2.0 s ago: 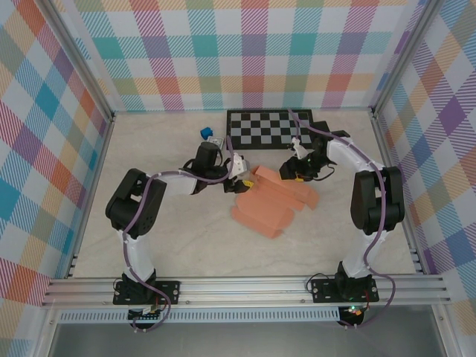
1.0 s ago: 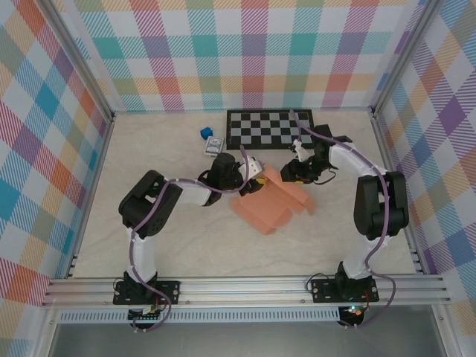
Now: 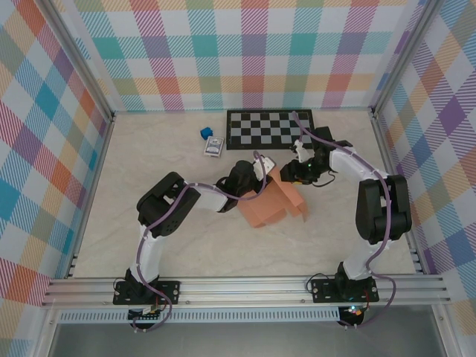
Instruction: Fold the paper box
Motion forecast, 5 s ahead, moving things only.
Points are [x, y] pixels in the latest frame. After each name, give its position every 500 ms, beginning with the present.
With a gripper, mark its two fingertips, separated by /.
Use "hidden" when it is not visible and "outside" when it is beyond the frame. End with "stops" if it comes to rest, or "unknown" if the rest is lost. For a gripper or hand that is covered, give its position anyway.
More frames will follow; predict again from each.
salmon pink paper box: [269, 195] [274, 196] [277, 198] [277, 199] [277, 199] [276, 199] [275, 199] [274, 199] [269, 198] [261, 195] [249, 188]
robot's left gripper: [266, 167]/[272, 173] [271, 170]/[272, 171] [263, 172]/[271, 181] [249, 161]/[266, 175] [214, 159]/[237, 168] [200, 165]/[224, 172] [196, 167]/[221, 174] [192, 169]/[217, 175] [190, 169]/[216, 174] [189, 169]/[215, 174] [179, 161]/[205, 158]
robot's right gripper: [280, 180]/[288, 182] [284, 180]/[293, 181] [301, 169]/[312, 171] [295, 170]/[312, 168] [280, 174]/[295, 169] [275, 176]/[289, 171] [272, 170]/[288, 163] [269, 182]/[282, 173] [270, 181]/[280, 174] [266, 176]/[275, 173] [261, 173]/[269, 175]

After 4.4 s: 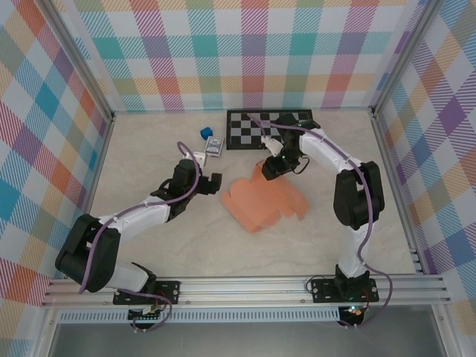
salmon pink paper box: [264, 196] [249, 189] [250, 187] [256, 193] [262, 200] [269, 207] [268, 206] [266, 201] [266, 181] [270, 168] [271, 165]
robot's left gripper: [190, 169]/[215, 174] [178, 159]/[204, 157] [187, 178]/[211, 174] [186, 160]/[209, 158] [223, 166]/[239, 179] [247, 177]/[257, 191] [259, 177]/[264, 183] [254, 174]/[257, 175] [248, 153]/[250, 153] stops
robot's right gripper: [267, 178]/[276, 174] [262, 173]/[270, 175] [263, 171]/[272, 172] [268, 185]/[276, 176] [275, 173]/[291, 159] [305, 167]/[325, 167] [309, 171]/[327, 173] [312, 175]/[330, 179] [337, 167]/[349, 181] [306, 172]/[313, 181] [296, 162]/[307, 170]

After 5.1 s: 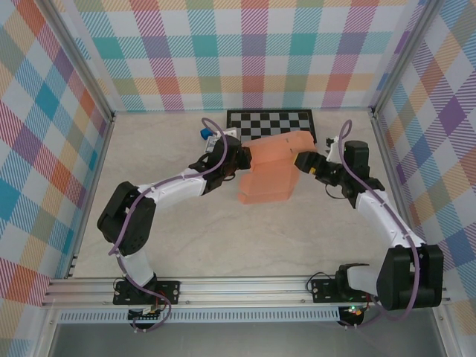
robot's right gripper: [295, 159]/[307, 166] [288, 155]/[304, 161] [284, 153]/[300, 158] [285, 158]/[302, 161] [281, 157]/[297, 161] [277, 156]/[294, 157] [277, 156]/[295, 156] [272, 157]/[289, 158] [266, 159]/[282, 159] [282, 153]/[299, 149] [278, 143]/[296, 141]

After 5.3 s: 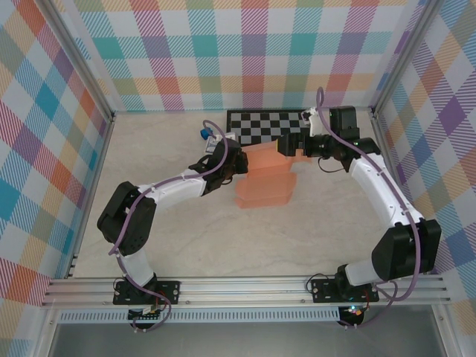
robot's right gripper: [276, 145]/[294, 144] [278, 147]/[296, 145] [277, 141]/[295, 137] [275, 151]/[292, 148] [274, 152]/[295, 153] [267, 146]/[292, 150] [263, 148]/[287, 153] [259, 152]/[282, 158] [255, 149]/[276, 155] [284, 139]/[300, 144] [310, 148]/[328, 150]

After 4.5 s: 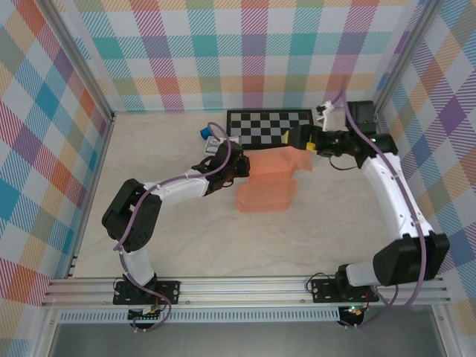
salmon pink paper box: [269, 176] [274, 173] [275, 172] [275, 170] [272, 173] [268, 178] [265, 182] [263, 184] [257, 183] [253, 181] [252, 180]
robot's left gripper: [243, 163]/[246, 162] [250, 159]/[253, 159] [252, 157]/[255, 157] [252, 158]/[255, 158] [252, 158]/[254, 158] [252, 158]/[254, 158] [251, 161]/[253, 161] [250, 162]/[252, 162] [245, 159]/[246, 159] [244, 158]/[245, 158] [240, 157]/[242, 158]
robot's right gripper: [284, 139]/[300, 144] [310, 148]/[328, 150] [316, 144]/[330, 146] [321, 152]/[337, 157] [303, 154]/[314, 156] [288, 161]/[298, 160] [288, 165]/[299, 163] [283, 168]/[291, 164] [280, 175]/[288, 170] [281, 179]/[288, 174] [271, 176]/[281, 171]

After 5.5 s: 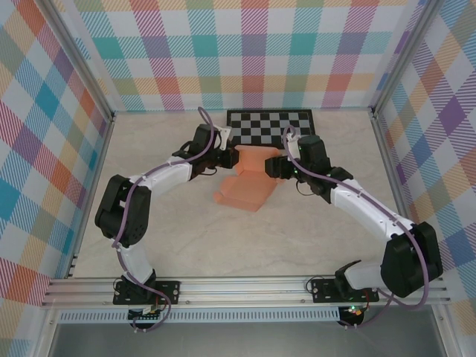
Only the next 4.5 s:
salmon pink paper box: [251, 177] [252, 178] [251, 172] [251, 169] [252, 168] [254, 166] [254, 167] [252, 169] stops
robot's right gripper: [266, 163]/[280, 161] [268, 165]/[286, 159] [286, 172]/[301, 181] [275, 178]/[287, 186] [273, 179]/[279, 183] [279, 177]/[288, 183] [302, 146]/[311, 147] [287, 158]/[294, 155] [274, 164]/[281, 160] [273, 160]/[280, 157]

